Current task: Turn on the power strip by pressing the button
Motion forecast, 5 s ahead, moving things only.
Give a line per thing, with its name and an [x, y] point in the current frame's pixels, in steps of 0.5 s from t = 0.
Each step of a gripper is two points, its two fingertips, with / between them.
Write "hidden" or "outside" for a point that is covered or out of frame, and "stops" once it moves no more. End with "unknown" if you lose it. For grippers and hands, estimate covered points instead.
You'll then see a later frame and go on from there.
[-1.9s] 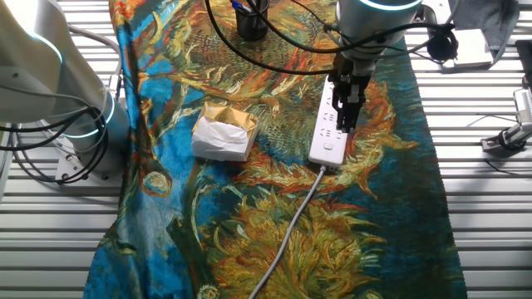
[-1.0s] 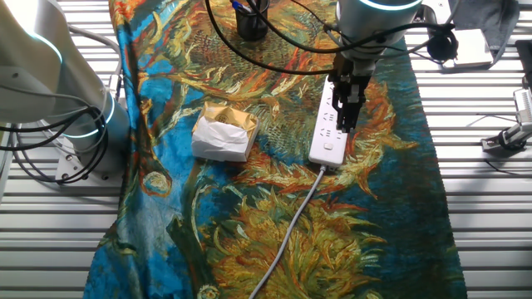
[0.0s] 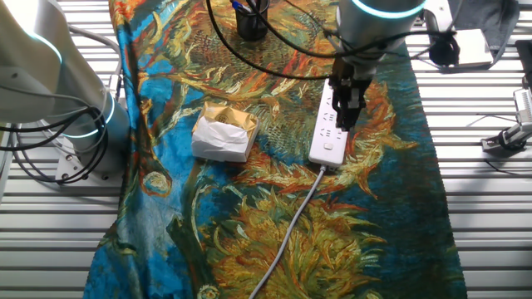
gripper: [337, 85]/[342, 127] [336, 95]/[341, 118] [338, 107]/[338, 107] [347, 108]/[347, 108] [354, 112]/[354, 112] [362, 122]/[362, 122] [361, 129]/[361, 129] stops

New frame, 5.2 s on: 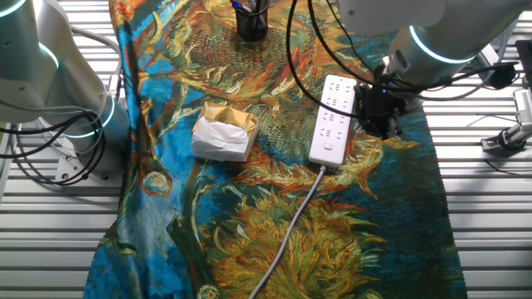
gripper: [360, 130]/[360, 130] [349, 138]/[349, 138] [339, 141]/[339, 141] [335, 141]/[335, 141] [326, 146]/[326, 146] [327, 147]/[327, 147] [328, 146]/[328, 146] [328, 145]/[328, 145] [334, 145]/[334, 145] [345, 140]/[345, 140] [367, 138]/[367, 138]

